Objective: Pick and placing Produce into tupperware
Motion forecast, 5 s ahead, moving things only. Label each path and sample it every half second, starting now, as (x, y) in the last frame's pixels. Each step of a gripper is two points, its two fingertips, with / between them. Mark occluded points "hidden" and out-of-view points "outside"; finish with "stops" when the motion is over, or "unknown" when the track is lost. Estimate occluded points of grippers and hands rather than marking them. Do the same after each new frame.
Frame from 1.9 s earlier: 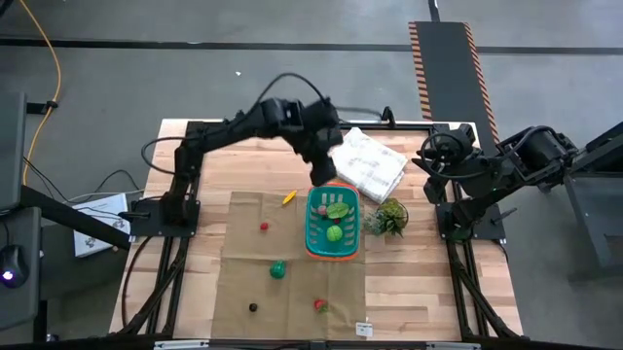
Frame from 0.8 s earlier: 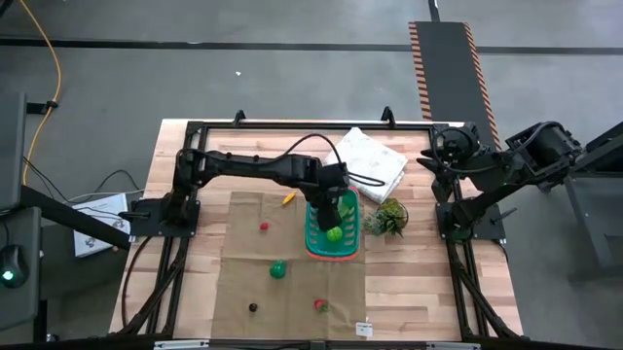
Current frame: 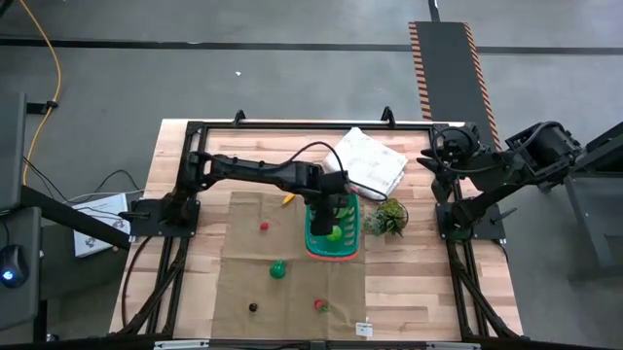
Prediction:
robot's left gripper: (332, 212)/(332, 218) (332, 217)/(332, 223) (332, 217)/(332, 223) (334, 222)/(334, 228) (334, 219)/(334, 230) (331, 213)/(331, 223) (316, 178)/(316, 186) (267, 162)/(269, 168) (235, 199)/(239, 201) (248, 218)/(251, 220) (256, 216)/(257, 220)

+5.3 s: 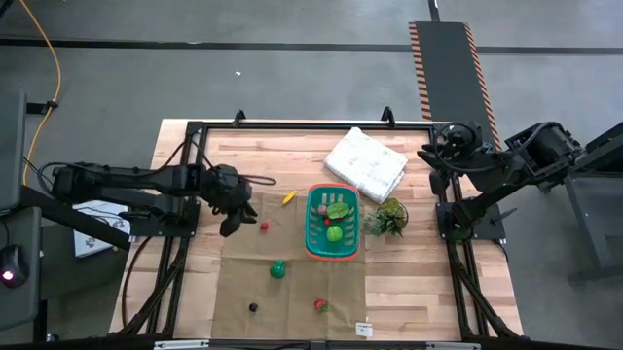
robot's left gripper: (257, 217)/(256, 222) (253, 215)/(253, 221) (256, 219)/(256, 226) (260, 215)/(260, 227) (262, 217)/(262, 229) stops

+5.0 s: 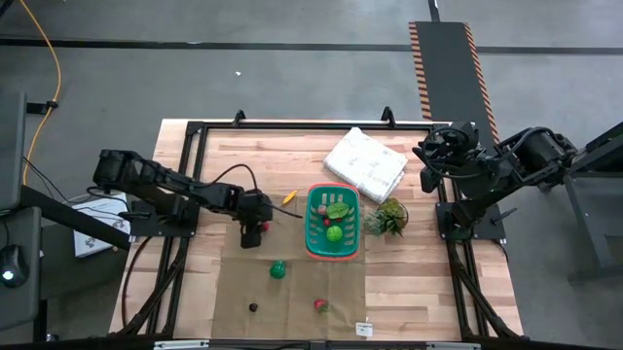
small red berry: (265, 227) (265, 226) (265, 226) (268, 227) (278, 227) (295, 221) (310, 217) (322, 216) (333, 216) stops
robot's left gripper: (265, 223)/(265, 230) (265, 223)/(265, 230) (267, 225)/(267, 230) (268, 227)/(268, 231) (280, 229)/(279, 233) (297, 221)/(296, 227) (314, 213)/(313, 218) (329, 211)/(328, 216) (333, 215)/(333, 221) stops
robot's right gripper: (413, 149)/(417, 145) (413, 149)/(417, 145) (413, 149)/(417, 145) (413, 149)/(417, 145) (413, 149)/(417, 145) (413, 150)/(417, 145) (413, 150)/(417, 145) (413, 150)/(417, 145) (421, 145)/(425, 140) (433, 136)/(437, 131) (433, 136)/(437, 131)

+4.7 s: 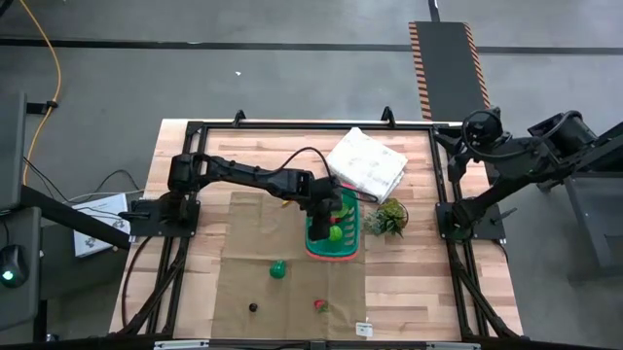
small red berry: (333, 219) (334, 220) (340, 223) (345, 226) stops
robot's left gripper: (331, 219)/(331, 224) (332, 215)/(333, 223) (339, 211)/(339, 216) (330, 192)/(330, 192) (303, 176)/(303, 176) (289, 165)/(289, 165) (265, 162)/(265, 162) (265, 194)/(265, 194) (273, 188)/(273, 188) (281, 186)/(281, 187) (286, 193)/(287, 195)

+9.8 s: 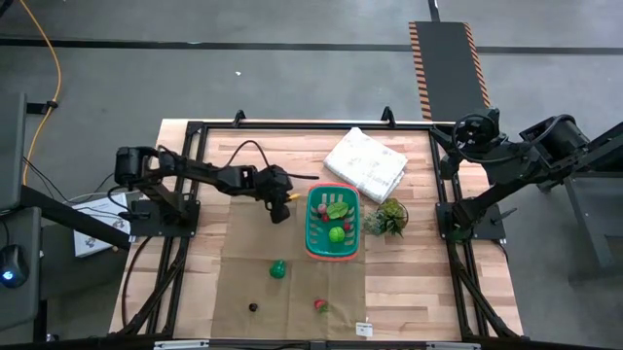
yellow toy corn: (290, 197) (288, 194) (296, 185) (306, 174) (321, 176) (335, 189) (338, 205) (336, 209) (334, 211) (335, 214) (336, 217)
robot's left gripper: (290, 198)/(291, 200) (286, 195)/(287, 198) (288, 188)/(289, 191) (301, 167)/(302, 169) (319, 177)/(319, 180) (334, 188)/(335, 191) (334, 206)/(335, 208) (334, 215)/(335, 218) (330, 212)/(331, 214) (330, 216)/(331, 219) (332, 218)/(333, 221)

